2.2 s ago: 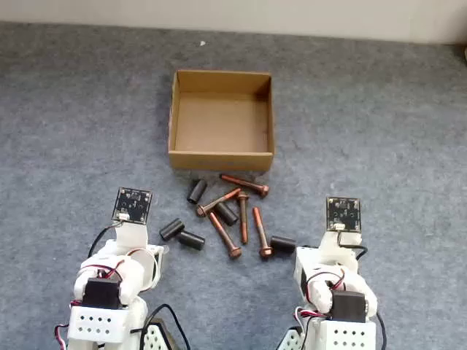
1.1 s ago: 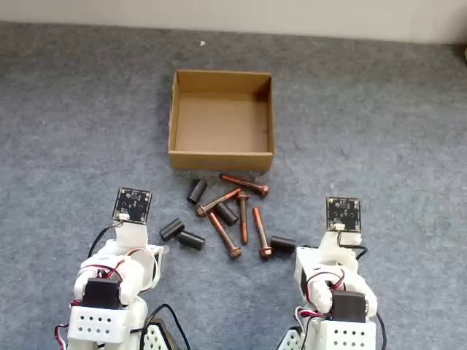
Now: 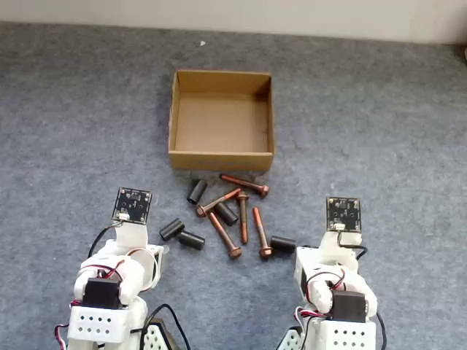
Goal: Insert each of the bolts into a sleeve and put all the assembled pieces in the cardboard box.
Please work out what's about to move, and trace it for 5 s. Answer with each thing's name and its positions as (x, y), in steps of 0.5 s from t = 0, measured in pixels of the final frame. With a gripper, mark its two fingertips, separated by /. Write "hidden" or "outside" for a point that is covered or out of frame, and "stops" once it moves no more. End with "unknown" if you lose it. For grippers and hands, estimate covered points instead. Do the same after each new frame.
black sleeve: (282, 244) (282, 244) hidden hidden hidden hidden hidden (322, 206) (331, 204) stops
left gripper: (142, 248)/(149, 249) (129, 244)/(136, 245) (124, 239)/(132, 240) (123, 237)/(131, 238) (123, 237)/(131, 238) (120, 235)/(128, 235) (106, 223)/(114, 224) (123, 206)/(131, 210) (187, 181)/(195, 193) (231, 172)/(235, 190) (247, 175)/(248, 194)
right gripper: (306, 246)/(315, 246) (301, 222)/(320, 220) (282, 240)/(303, 227) (275, 252)/(291, 235) (278, 251)/(289, 235) (284, 242)/(298, 230) (299, 219)/(316, 217) (311, 205)/(331, 209) (320, 202)/(340, 208) (323, 201)/(344, 207) (323, 201)/(344, 207)

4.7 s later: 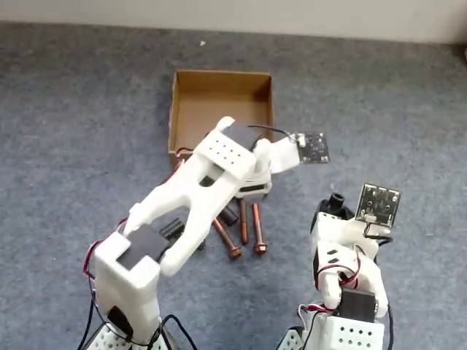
black sleeve: (334, 203) (334, 203) (334, 203) (334, 203) (334, 203) (328, 201) (288, 192) (237, 183) (218, 191) stops
copper bolt: hidden hidden hidden hidden hidden hidden hidden (197, 155) (197, 156) (208, 160) (217, 168)
left gripper: (242, 174)/(244, 192) (250, 176)/(250, 195) (251, 179)/(251, 193) (252, 181)/(251, 192) (248, 166)/(250, 174) (235, 144)/(240, 152) (211, 141)/(222, 148) (189, 147)/(205, 152) (189, 149)/(206, 151) (200, 151)/(218, 155) (208, 158)/(226, 164)
right gripper: (323, 201)/(344, 207) (323, 201)/(344, 207) (323, 201)/(344, 207) (323, 201)/(344, 207) (323, 201)/(344, 207) (317, 199)/(338, 204) (277, 191)/(298, 190) (225, 184)/(245, 175) (207, 195)/(224, 182) (207, 195)/(224, 182) (210, 194)/(229, 181)

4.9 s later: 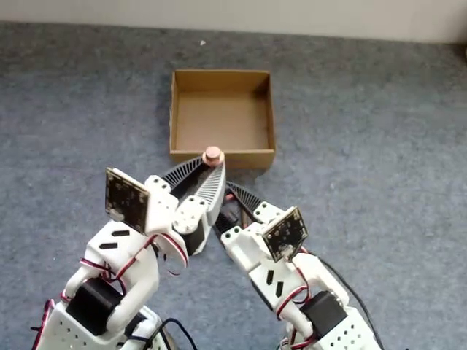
black sleeve: (218, 192) (231, 186) (242, 186) (256, 193) (245, 151) (228, 122) (240, 139) hidden hidden (247, 147) (247, 147)
copper bolt: (213, 166) (231, 179) (242, 183) (256, 190) (245, 146) (227, 120) (239, 137) hidden hidden (242, 139) (242, 139)
left gripper: (204, 155)/(222, 161) (222, 167)/(244, 177) (192, 170)/(225, 184) (119, 198)/(147, 201) (114, 204)/(140, 206) (112, 205)/(137, 206) stops
right gripper: (207, 195)/(225, 182) (222, 187)/(244, 176) (230, 184)/(250, 176) (245, 192)/(265, 184) (233, 151)/(254, 144) (218, 124)/(236, 118) (231, 136)/(250, 132) (227, 156)/(252, 145) (221, 194)/(243, 180) (218, 219)/(235, 205) (220, 215)/(233, 204)

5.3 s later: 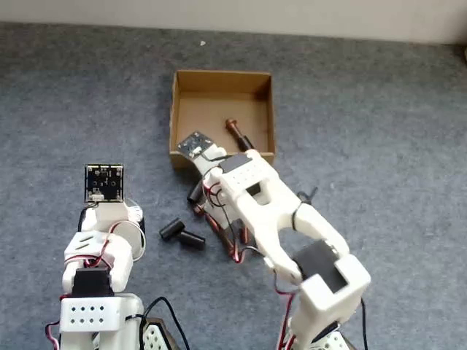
black sleeve: hidden hidden (320, 200) (335, 195) (352, 192) (358, 192) (358, 192) (346, 190) (295, 195) (242, 203) (233, 202)
copper bolt: (244, 218) (244, 218) (244, 218) (244, 218) (244, 218) (244, 217) (242, 217) (229, 205) (214, 180) (195, 164) (201, 168)
left gripper: (108, 205)/(134, 206) (113, 204)/(138, 207) (125, 202)/(149, 211) (173, 203)/(195, 213) (217, 199)/(237, 207) (237, 197)/(253, 203) (244, 198)/(253, 201) (229, 189)/(239, 193) (208, 169)/(222, 173) (186, 154)/(204, 158) (192, 158)/(210, 162)
right gripper: (220, 211)/(234, 200) (255, 196)/(272, 189) (298, 203)/(320, 202) (323, 198)/(345, 201) (340, 193)/(362, 199) (346, 192)/(368, 199) (346, 192)/(368, 199) (333, 191)/(356, 197) (283, 198)/(304, 196) (233, 209)/(251, 199) (224, 208)/(241, 196)

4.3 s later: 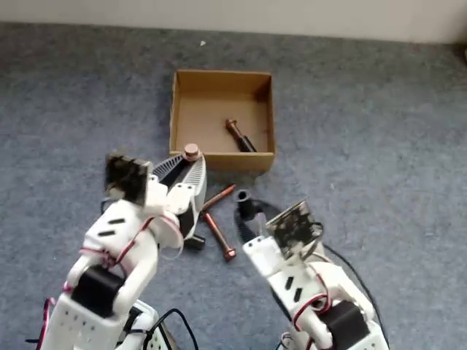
black sleeve: (246, 204) (237, 202) (228, 201) (221, 199) (223, 197) (225, 196) (230, 194) (244, 193) (256, 175) (244, 135) (240, 121)
copper bolt: (193, 163) (199, 167) (205, 170) (210, 174) (214, 178) (219, 181) (227, 187) (244, 191) (256, 172) (243, 131) (240, 120)
left gripper: (184, 153)/(201, 156) (189, 157)/(207, 160) (195, 160)/(213, 164) (200, 164)/(219, 168) (202, 168)/(223, 174) (205, 173)/(227, 180) (203, 179)/(225, 189) (160, 198)/(183, 207) (122, 210)/(146, 214) (113, 211)/(137, 214) (113, 211)/(137, 214)
right gripper: (236, 209)/(255, 201) (227, 208)/(245, 197) (218, 208)/(235, 194) (211, 207)/(227, 191) (213, 205)/(230, 189) (215, 203)/(232, 188) (219, 199)/(238, 185) (233, 197)/(252, 188) (245, 179)/(267, 172) (233, 140)/(255, 133) (231, 128)/(250, 122)

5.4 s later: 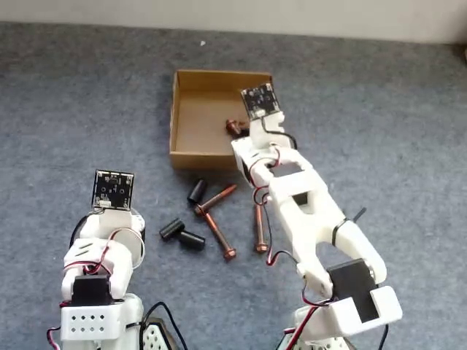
copper bolt: (242, 139) (227, 149) stops
black sleeve: (250, 136) hidden (259, 133) stops
copper bolt: (249, 135) hidden (255, 126) stops
black sleeve: (191, 240) (191, 240) hidden hidden hidden hidden (242, 205) (306, 174) (350, 162) (360, 163) (364, 163)
left gripper: (113, 211)/(137, 214) (109, 212)/(134, 214) (77, 218)/(101, 214) (77, 218)/(101, 214) (77, 218)/(101, 214) (77, 218)/(101, 214) (77, 218)/(101, 214) (117, 206)/(141, 211) (168, 205)/(182, 222) (193, 214)/(196, 233) (215, 224)/(209, 243)
right gripper: (236, 135)/(261, 128) (236, 144)/(263, 134) (182, 234)/(200, 215) (184, 242)/(197, 225) (185, 244)/(195, 228) (190, 230)/(202, 214) (220, 213)/(237, 201) (295, 175)/(316, 176) (339, 158)/(360, 167) (349, 159)/(370, 169) (353, 159)/(374, 169)

